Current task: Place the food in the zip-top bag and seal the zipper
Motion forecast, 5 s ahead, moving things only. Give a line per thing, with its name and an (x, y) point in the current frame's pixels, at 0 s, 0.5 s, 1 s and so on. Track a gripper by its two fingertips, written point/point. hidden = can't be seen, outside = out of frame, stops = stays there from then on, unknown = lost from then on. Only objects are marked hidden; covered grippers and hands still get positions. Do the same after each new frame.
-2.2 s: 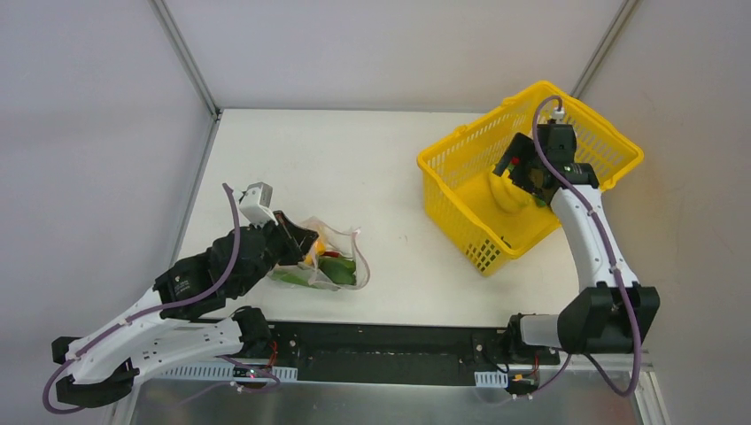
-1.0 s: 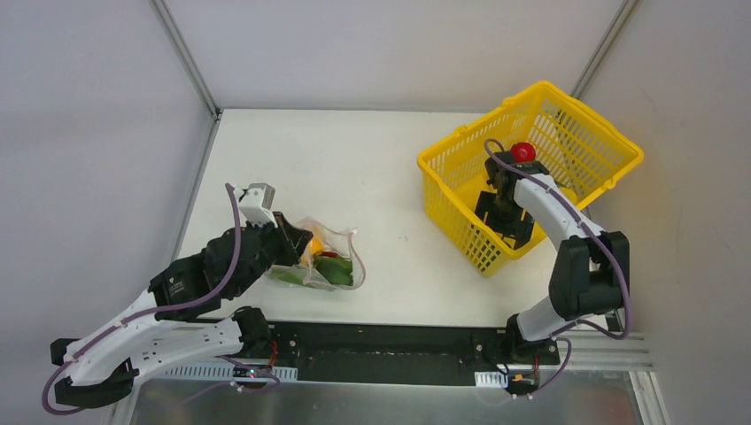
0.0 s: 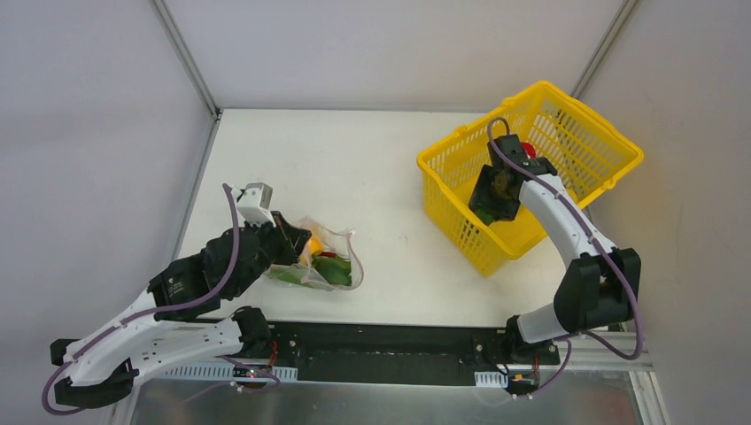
clear zip-top bag with food: (313, 256) (318, 256) (324, 257) (325, 256) (326, 254) (327, 254) (329, 255) (328, 254) (323, 242) (320, 246) (330, 251)
green bell pepper: (486, 212) (486, 168) (450, 161) (376, 228) (354, 253) (351, 258) (351, 264) (350, 258) (335, 236) (332, 238) (346, 247)
robot's left gripper: (308, 230)/(308, 230) (315, 232)/(315, 232) (327, 235)/(327, 235) (332, 233)/(332, 233) (333, 230)/(333, 230) (331, 228)/(331, 228) (324, 225)/(324, 225) (323, 225)/(323, 225) (296, 224)/(296, 224) (283, 225)/(283, 225) (317, 224)/(317, 224)
robot's right gripper: (475, 209)/(495, 217) (486, 165)/(505, 176) (453, 159)/(467, 164) (377, 227)/(389, 219) (354, 253)/(367, 237) (343, 254)/(363, 230) (353, 239)/(374, 219) (380, 262)/(381, 261) (341, 229)/(341, 229) (347, 223)/(348, 223) (389, 192)/(423, 183)

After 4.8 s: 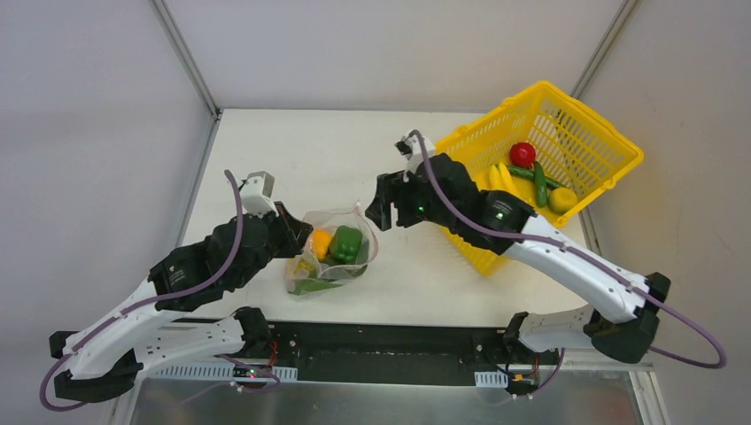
green bell pepper: (345, 244) (350, 255) (351, 257) stops
red tomato: (522, 154) (522, 154) (522, 154) (520, 154) (518, 155) (516, 155) (517, 138) (497, 147) (416, 205) (363, 257) (348, 252)
robot's left gripper: (310, 224)/(310, 224) (326, 225)/(326, 225) (331, 229)/(331, 229) (331, 231)/(331, 231) stops
robot's right gripper: (367, 211)/(393, 202) (502, 142)/(537, 158) (510, 150)/(538, 168) (515, 145)/(542, 157) (514, 146)/(536, 154) (509, 144)/(530, 151) (513, 125)/(533, 136) (495, 138)/(510, 146) (404, 215)/(408, 206) (349, 262)/(362, 248) (339, 255)/(357, 236)

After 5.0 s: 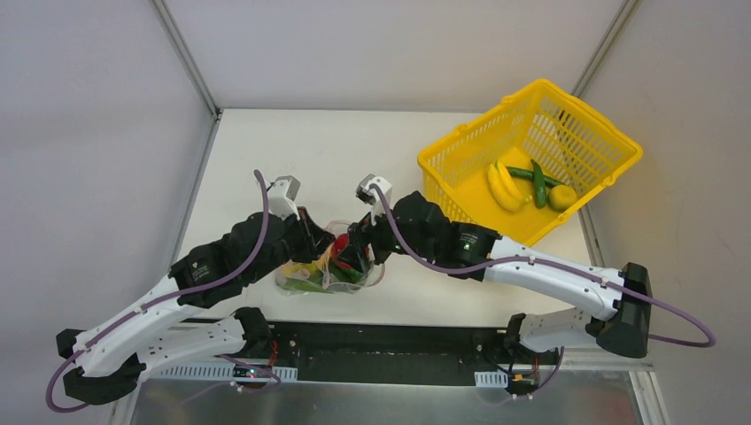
clear zip-top bag with food: (329, 258) (326, 256) (323, 257) (323, 257) (325, 255) (333, 248) (340, 241) (346, 234) stops
green bell pepper: (352, 262) (353, 256) (347, 258) (349, 259) (347, 255) (348, 248) (354, 235) (357, 228) stops
red tomato: (346, 251) (336, 259) (330, 262) (332, 263) (332, 262) (328, 256) (335, 248) (342, 244) (345, 240) (343, 239) (335, 240)
robot's left gripper: (333, 235)/(333, 235) (321, 231)/(321, 231) (315, 231)/(315, 231) (319, 230)/(319, 230) (321, 230)/(321, 230) (302, 226)/(316, 228) (300, 240)/(327, 255) (329, 244)/(354, 274) (339, 232)/(367, 261) (334, 238)/(358, 259) (343, 250)/(343, 250)
robot's right gripper: (338, 254)/(356, 235) (327, 262)/(348, 237) (355, 242)/(375, 220) (364, 254)/(369, 251) (369, 246)/(369, 246) (360, 230)/(360, 230) (368, 209)/(368, 209) (372, 203)/(372, 203) stops

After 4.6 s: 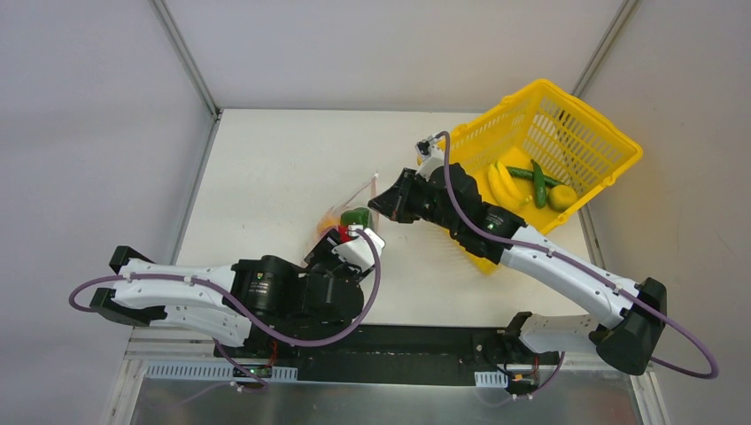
clear zip-top bag with food: (347, 230) (345, 232) (353, 248) (350, 266) stops
green bell pepper: (356, 224) (356, 227) (371, 248) (371, 268) stops
red tomato: (343, 239) (332, 241) (327, 249) (324, 259) stops
robot's left gripper: (338, 243)/(353, 257) (341, 248)/(341, 248) (314, 242)/(314, 242) stops
robot's right gripper: (370, 202)/(370, 202) (368, 205)/(368, 205) (375, 218)/(376, 216) (400, 232)/(412, 215) (402, 263)/(411, 241) (398, 256)/(406, 233) (401, 252)/(401, 233) (397, 243)/(396, 233) stops

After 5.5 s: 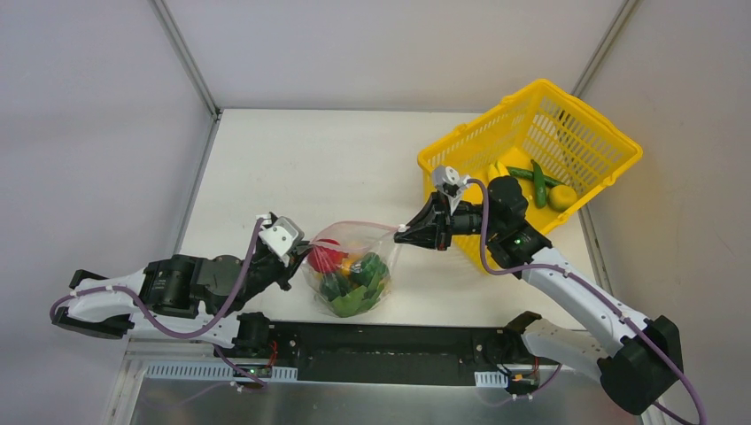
clear zip-top bag with food: (350, 267) (349, 265) (351, 266) (355, 271) (357, 275) (358, 275) (359, 275) (361, 274) (362, 269) stops
green bell pepper: (368, 271) (368, 270) (369, 269) (378, 271) (380, 270) (381, 270) (383, 270) (383, 266) stops
red tomato: (326, 256) (325, 256) (325, 255) (331, 266) (336, 273) (338, 276) (339, 277) (336, 276) (335, 267) (339, 264) (341, 263)
robot's left gripper: (312, 242)/(312, 242) (305, 235)/(319, 249) (320, 203)/(353, 241) (376, 218)/(396, 255) (400, 226)/(408, 242) (401, 228)/(405, 236) (405, 233)/(405, 233) (390, 237)/(390, 237) (360, 242)/(360, 242) (353, 243)/(353, 243) (363, 243)/(363, 243)
robot's right gripper: (394, 238)/(394, 237) (394, 236)/(394, 236) (392, 236)/(392, 236) (393, 240)/(393, 240) (394, 242)/(394, 242) (394, 243)/(394, 243) (395, 242)/(395, 242) (395, 237)/(395, 237) (399, 227)/(399, 227) (399, 238)/(402, 217) (394, 246)/(394, 219)

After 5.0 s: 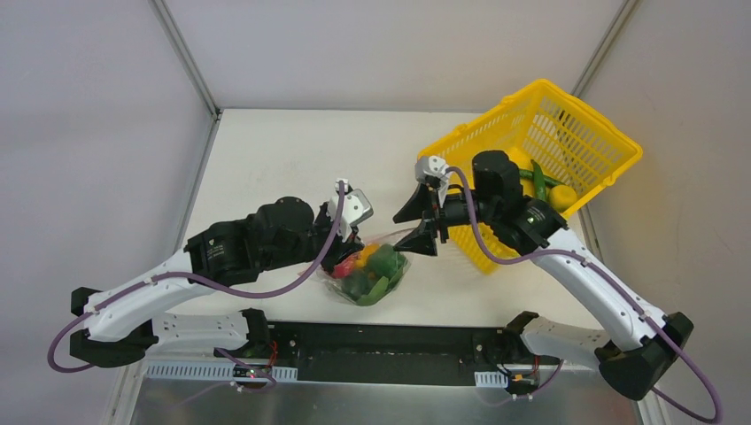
clear zip-top bag with food: (365, 269) (365, 269) (365, 269) (366, 265) (366, 261) (366, 255) (358, 226) (365, 228) (370, 252) stops
green bell pepper: (386, 262) (386, 262) (386, 263) (388, 261) (389, 258) (388, 254) (382, 225) (381, 238) (381, 270) stops
red tomato: (341, 263) (341, 262) (341, 261) (340, 253) (343, 250) (344, 242) (337, 209) (344, 227) (347, 276) stops
robot's left gripper: (363, 242)/(363, 242) (362, 243)/(362, 243) (358, 242)/(358, 242) (329, 244)/(329, 244) (317, 252)/(317, 252) (295, 239)/(319, 267) (284, 227)/(317, 251) (256, 227)/(292, 241) (261, 225)/(299, 237) (262, 224)/(301, 231) (253, 229)/(291, 225)
robot's right gripper: (393, 246)/(393, 221) (377, 250)/(376, 235) (377, 241)/(377, 241) (381, 236)/(381, 236) (382, 233)/(382, 233) (383, 229)/(383, 229) (369, 188)/(369, 188) (367, 184)/(367, 184) (379, 265)/(381, 242) (378, 242)/(393, 225) (443, 169)/(478, 166)

